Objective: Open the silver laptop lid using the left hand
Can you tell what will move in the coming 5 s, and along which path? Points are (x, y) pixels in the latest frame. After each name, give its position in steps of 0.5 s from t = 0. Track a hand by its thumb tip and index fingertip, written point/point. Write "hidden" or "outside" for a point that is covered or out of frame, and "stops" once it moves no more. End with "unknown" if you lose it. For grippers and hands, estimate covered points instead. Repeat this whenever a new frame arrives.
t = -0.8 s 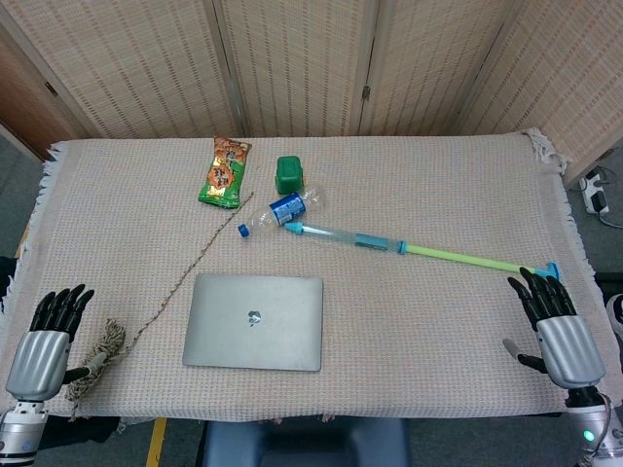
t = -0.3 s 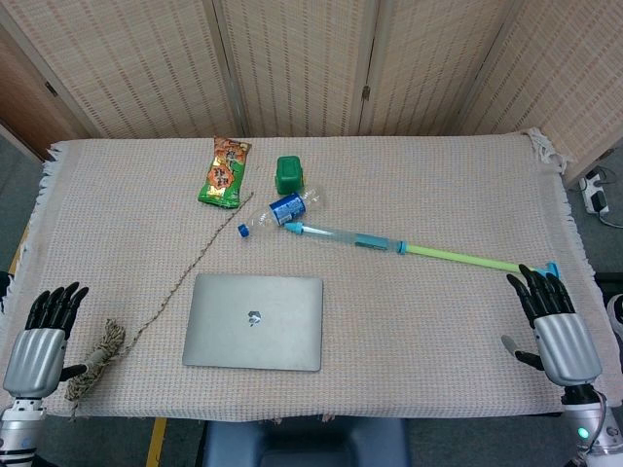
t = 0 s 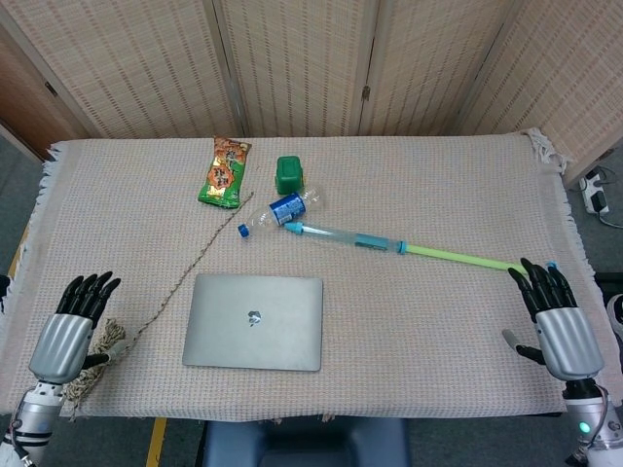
silver laptop: (254, 322) (254, 322) (254, 322) (254, 322) (254, 322) (255, 317) (258, 303) (259, 288) (260, 282) stops
left robot hand: (125, 341)/(121, 279) (210, 354)/(237, 300) (236, 366)/(267, 319) (251, 372)/(285, 328) (251, 369)/(283, 324) (252, 363)/(281, 321) (254, 347)/(280, 313) (255, 318)/(275, 284) (257, 306)/(276, 271) (259, 299)/(278, 264) (258, 296)/(278, 261)
right robot hand: (503, 330)/(508, 269) (498, 327)/(500, 265) (495, 329)/(497, 267) (495, 330)/(497, 269) (497, 331)/(500, 270) (497, 332)/(501, 271) (492, 339)/(493, 278) (464, 354)/(448, 306) (407, 353)/(381, 320) (349, 346)/(317, 325) (327, 340)/(296, 321)

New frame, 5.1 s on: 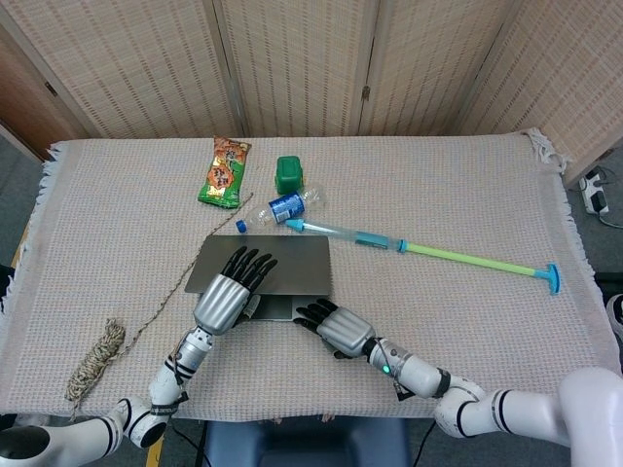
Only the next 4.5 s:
silver laptop: (260, 277) (260, 274) (260, 272) (261, 267) (261, 255) (261, 245) stops
left robot hand: (258, 296)/(277, 261) (256, 284)/(274, 248) (245, 258)/(261, 219) (227, 229)/(237, 186) (207, 204)/(206, 155) (195, 188)/(187, 137) (183, 185)/(173, 136) (167, 215)/(160, 164) (123, 273)/(111, 219) (92, 317)/(73, 265)
right robot hand: (323, 339)/(293, 320) (321, 340)/(292, 321) (321, 337)/(292, 319) (319, 335)/(291, 316) (318, 333)/(290, 314) (319, 331)/(291, 312) (320, 329)/(293, 308) (339, 318)/(311, 294) (435, 299)/(412, 264) (526, 320)/(510, 275)

